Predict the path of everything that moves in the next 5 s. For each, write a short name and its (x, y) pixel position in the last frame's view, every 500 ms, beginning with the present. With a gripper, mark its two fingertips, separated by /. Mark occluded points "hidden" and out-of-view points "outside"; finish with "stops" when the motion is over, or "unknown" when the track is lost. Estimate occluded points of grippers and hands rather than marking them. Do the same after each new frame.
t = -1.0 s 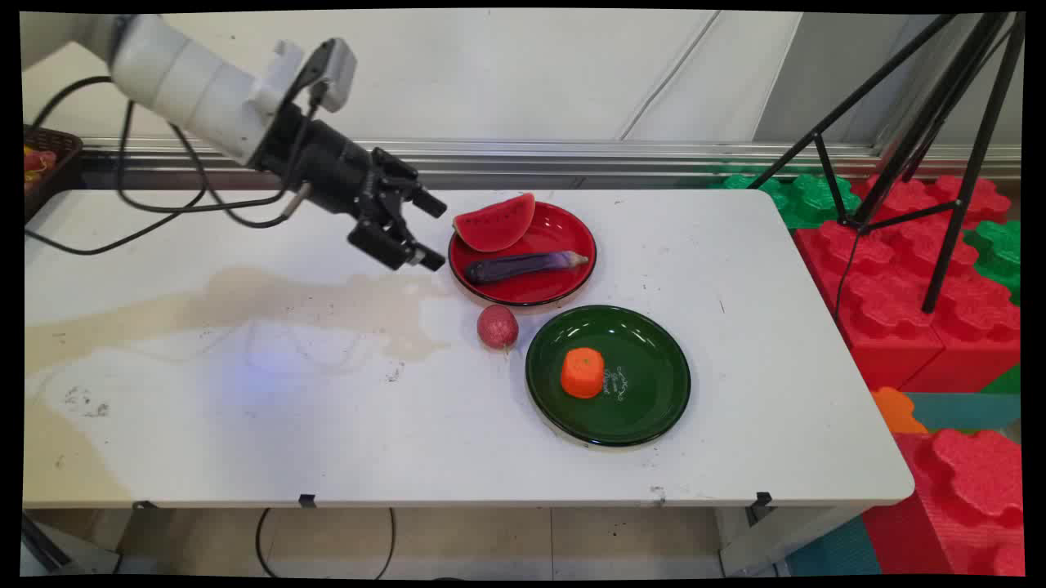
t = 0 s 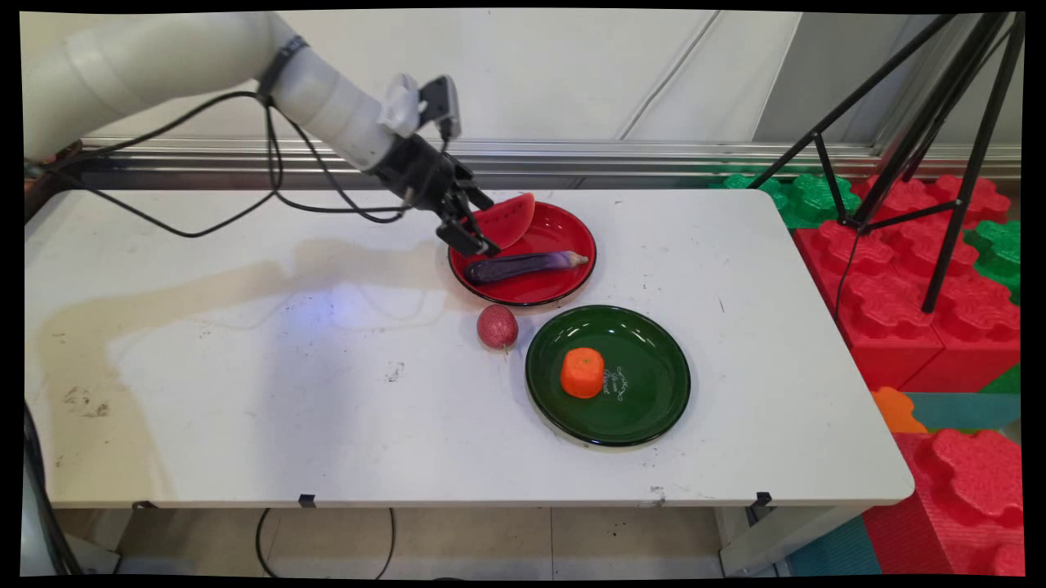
purple eggplant: (525, 266) (525, 266) (525, 266) (525, 266) (525, 264) (525, 258) (526, 251) (523, 238) (494, 235) (464, 232) (431, 260)
black two-finger gripper: (495, 252)/(490, 206) (506, 269)/(502, 223) (515, 279)/(512, 235) (520, 283)/(517, 241) (524, 281)/(521, 246) (527, 272)/(524, 248) (530, 265)/(526, 240) (529, 253)/(526, 227) (500, 251)/(498, 224) (471, 248)/(469, 221) (438, 276)/(437, 248)

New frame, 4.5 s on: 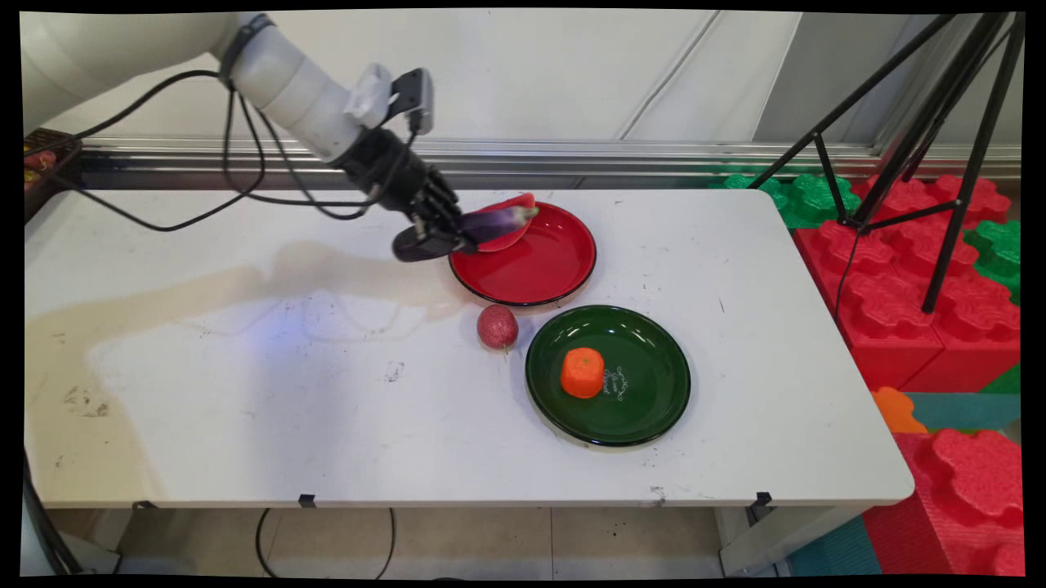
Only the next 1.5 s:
purple eggplant: (463, 232) (429, 262) (394, 292) (381, 316)
black two-finger gripper: (469, 248)/(467, 220) (436, 278)/(435, 250) (402, 308)/(402, 280) (384, 332)/(388, 298)

